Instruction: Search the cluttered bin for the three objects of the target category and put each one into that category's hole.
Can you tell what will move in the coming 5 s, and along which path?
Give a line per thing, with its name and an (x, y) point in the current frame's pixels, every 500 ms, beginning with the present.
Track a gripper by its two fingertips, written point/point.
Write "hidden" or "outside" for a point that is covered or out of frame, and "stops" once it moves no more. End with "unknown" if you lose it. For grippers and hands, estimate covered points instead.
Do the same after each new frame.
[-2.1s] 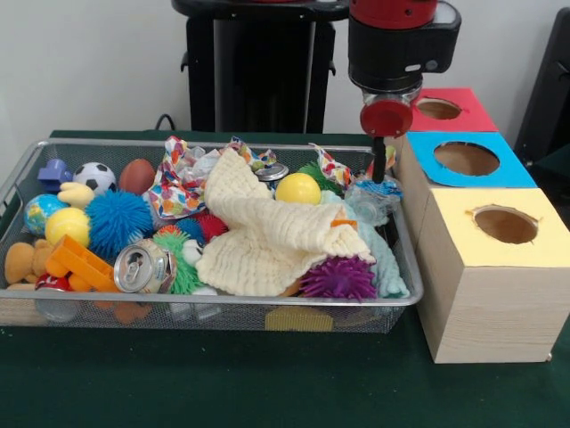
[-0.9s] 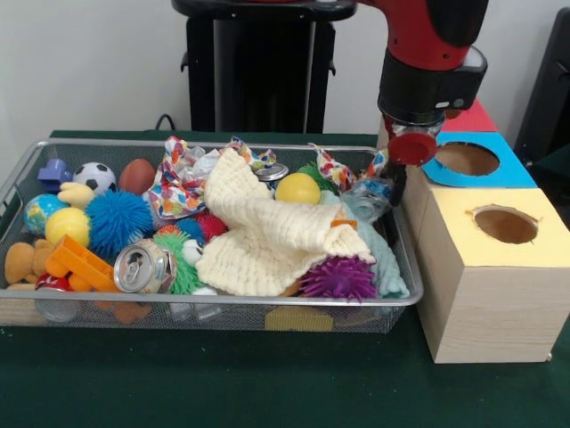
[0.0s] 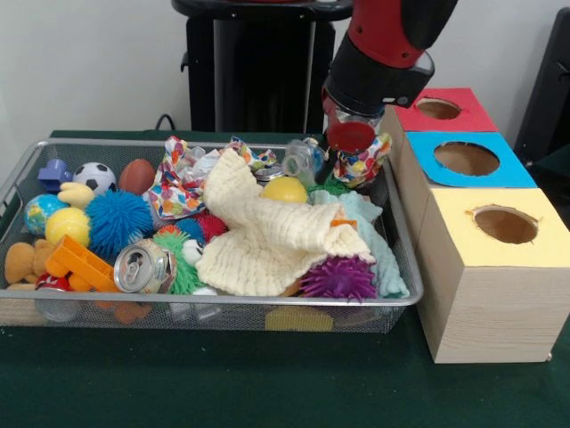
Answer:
crushed clear plastic bottle: (305, 162) (284, 159) (292, 143) (294, 114) (301, 79) (313, 47) (334, 36) (365, 46) (404, 61) (442, 80) (472, 108)
gripper: (310, 169)/(309, 159) (299, 163)/(299, 159) (307, 142)/(307, 139) (310, 118)/(310, 114) (317, 82)/(317, 78) (331, 51)/(331, 48) (358, 40)/(357, 38) (387, 52)/(386, 50) (427, 65)/(425, 63) (468, 85)/(465, 83) (512, 112)/(509, 110)

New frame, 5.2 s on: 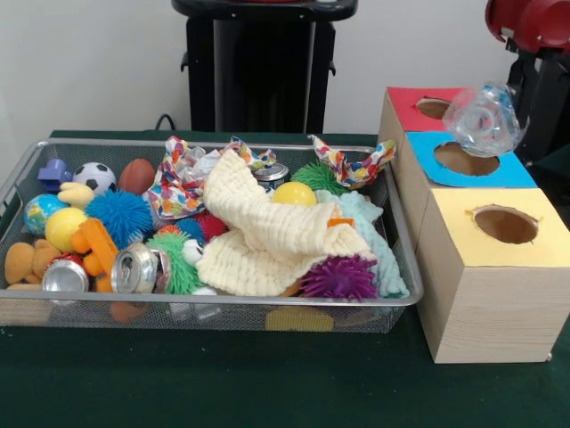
crushed clear plastic bottle: (484, 119) (460, 130) (461, 143) (458, 151) (453, 151) (456, 144) (468, 133) (484, 142) (476, 150) (464, 150) (462, 151)
gripper: (506, 121)/(503, 119) (480, 134)/(477, 132) (480, 144)/(477, 142) (479, 154)/(477, 152) (472, 152)/(471, 150) (476, 142)/(474, 139) (488, 134)/(486, 132) (503, 142)/(501, 139) (493, 152)/(491, 149) (479, 151)/(477, 148) (478, 152)/(476, 149)

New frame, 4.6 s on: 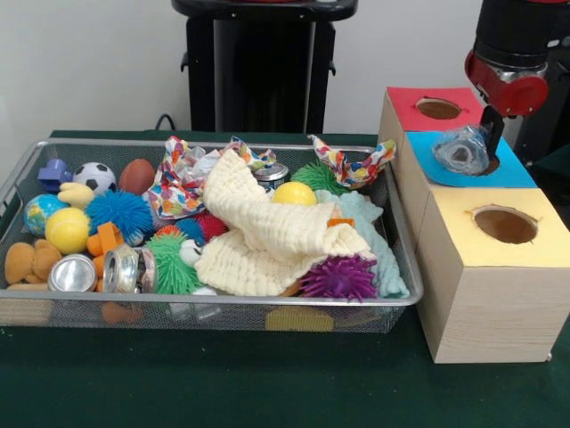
crushed clear plastic bottle: (463, 150) (462, 151) (462, 151) (464, 152) (469, 158) (462, 158) (466, 138) (443, 161) (423, 169) (448, 149) (468, 124)
gripper: (479, 152)/(476, 149) (478, 152)/(476, 149) (478, 152)/(476, 149) (480, 154)/(478, 151) (483, 169)/(472, 153) (477, 165)/(466, 149) (482, 132)/(470, 117) (450, 157)/(449, 156) (438, 167)/(437, 166) (468, 142)/(468, 141) (493, 104)/(493, 103)

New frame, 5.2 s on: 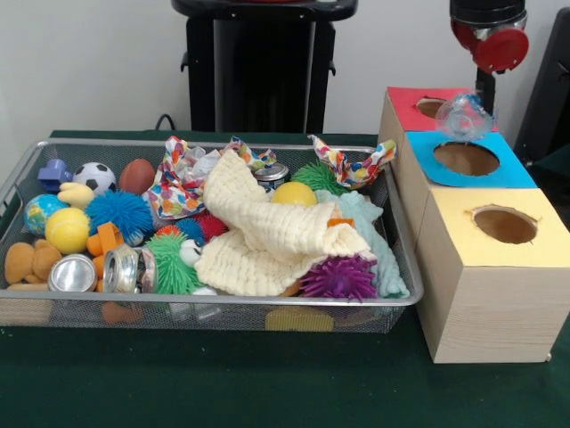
crushed clear plastic bottle: (465, 118) (451, 131) (458, 141) (464, 153) (464, 157) (463, 157) hidden hidden hidden hidden hidden
gripper: (470, 114)/(469, 113) (466, 129)/(466, 128) (475, 133)/(474, 132) (483, 158)/(482, 157) (488, 167)/(478, 152) (488, 168)/(479, 151) (487, 168)/(479, 151) (475, 172)/(468, 155) (481, 123)/(469, 108) (485, 23)/(465, 11) outside

